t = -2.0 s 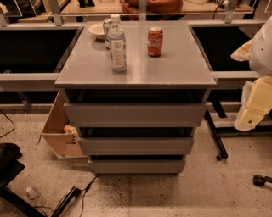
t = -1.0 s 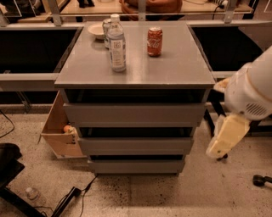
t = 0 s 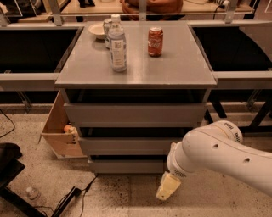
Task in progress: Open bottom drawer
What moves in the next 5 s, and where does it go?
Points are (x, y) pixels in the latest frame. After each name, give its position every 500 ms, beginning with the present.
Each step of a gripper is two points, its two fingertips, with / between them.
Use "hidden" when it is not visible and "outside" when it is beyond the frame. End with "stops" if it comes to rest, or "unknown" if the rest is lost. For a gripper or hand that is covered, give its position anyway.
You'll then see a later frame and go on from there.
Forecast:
robot gripper with yellow fingers: (173, 145)/(160, 198) (169, 149)/(157, 199) (167, 154)/(157, 200) (165, 158)/(158, 200) (164, 159)/(159, 198) (163, 159)/(160, 196) (160, 160)/(159, 197) (164, 161)/(166, 196) (165, 161)/(166, 195) (163, 161)/(164, 193) (160, 158)/(160, 187)

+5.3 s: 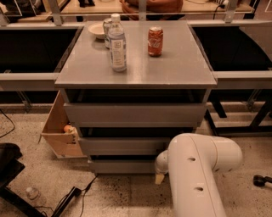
gray drawer: (137, 145) (137, 147) (137, 154) (137, 159) (137, 159) (137, 161) (137, 164) stops
robot gripper with yellow fingers: (159, 156)/(158, 183) (162, 163)/(161, 177) (167, 172)/(167, 180) (171, 179)/(171, 186) (173, 179)/(173, 186) (174, 181)/(173, 188) (176, 186)/(175, 194) (176, 186)/(175, 194) (176, 186)/(175, 194) (177, 183)/(175, 199) (175, 179)/(172, 206)

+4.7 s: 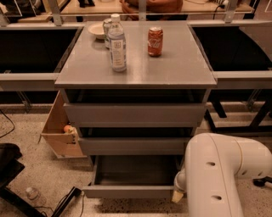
gray drawer: (137, 164) (137, 164) (137, 168) (137, 172) (137, 175) stops
robot gripper with yellow fingers: (177, 181)/(175, 201) (174, 178)/(171, 208) (172, 186)/(170, 209) (179, 199)/(179, 210) (201, 211)/(200, 215) (194, 204)/(194, 215) (182, 192)/(183, 215) (175, 189)/(177, 215) (172, 191)/(174, 215) (173, 198)/(174, 215) (173, 204)/(173, 215)

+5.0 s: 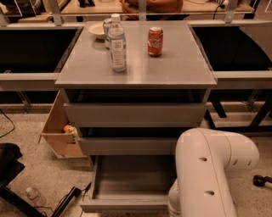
gray drawer: (137, 176) (137, 178) (137, 179) (136, 181) (136, 184) (137, 186) (137, 187) (137, 188) (136, 190) (136, 192) (136, 194)
robot gripper with yellow fingers: (173, 204)/(173, 215) (174, 207)/(174, 215) (174, 208)/(175, 215) (180, 212)/(180, 215) (182, 214)/(182, 215) (183, 215)/(184, 215) (184, 215)/(185, 215) (185, 215)/(185, 215) stops

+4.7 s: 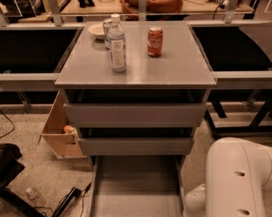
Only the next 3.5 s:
robot gripper with yellow fingers: (186, 215)/(187, 215) (187, 215)/(188, 215) (187, 215)/(188, 215) (187, 215)/(187, 215) (188, 215)/(188, 215) (193, 211)/(192, 215) (199, 209)/(197, 215) (203, 210)/(201, 215)

